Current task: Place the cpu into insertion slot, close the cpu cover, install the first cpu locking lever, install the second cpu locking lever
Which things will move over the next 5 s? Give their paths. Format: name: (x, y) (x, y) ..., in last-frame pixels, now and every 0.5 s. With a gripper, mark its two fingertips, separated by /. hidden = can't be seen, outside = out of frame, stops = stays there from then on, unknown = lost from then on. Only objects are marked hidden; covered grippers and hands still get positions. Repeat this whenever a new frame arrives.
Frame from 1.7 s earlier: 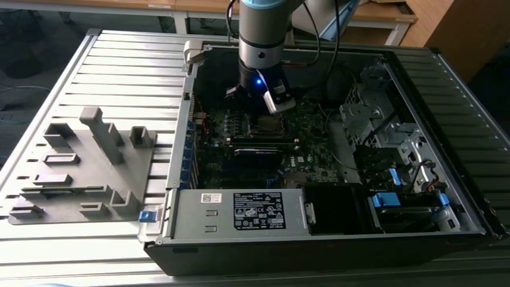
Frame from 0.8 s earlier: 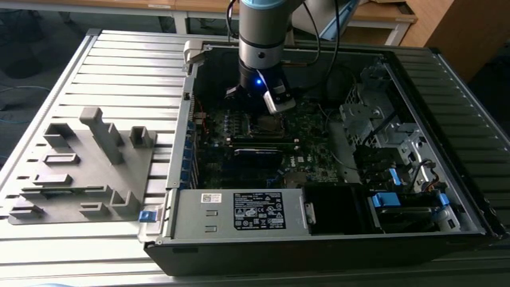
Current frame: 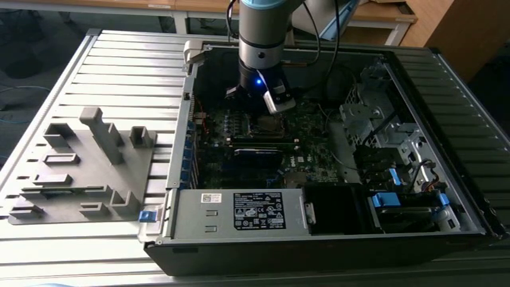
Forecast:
gripper: (257, 120)/(257, 120) (257, 119)/(257, 119) (258, 118)/(257, 118) (258, 115)/(258, 115) (258, 114)/(258, 114) (258, 114)/(258, 114) (259, 114)/(259, 114) (263, 114)/(262, 114) (267, 114)/(267, 114) stops

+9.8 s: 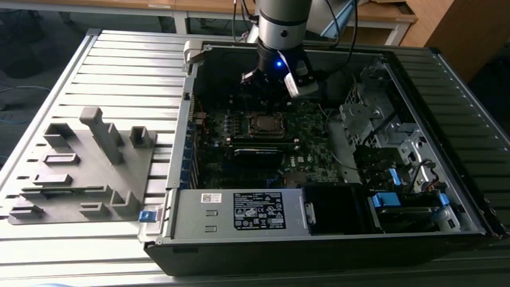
gripper: (271, 110)/(271, 110) (270, 110)/(270, 110) (267, 110)/(266, 110) (263, 110)/(263, 110) (261, 110)/(260, 110) (260, 110)/(260, 110) (261, 109)/(260, 109) (261, 108)/(260, 107) (261, 107)/(260, 107) (258, 108)/(257, 108) (253, 108)/(253, 108)

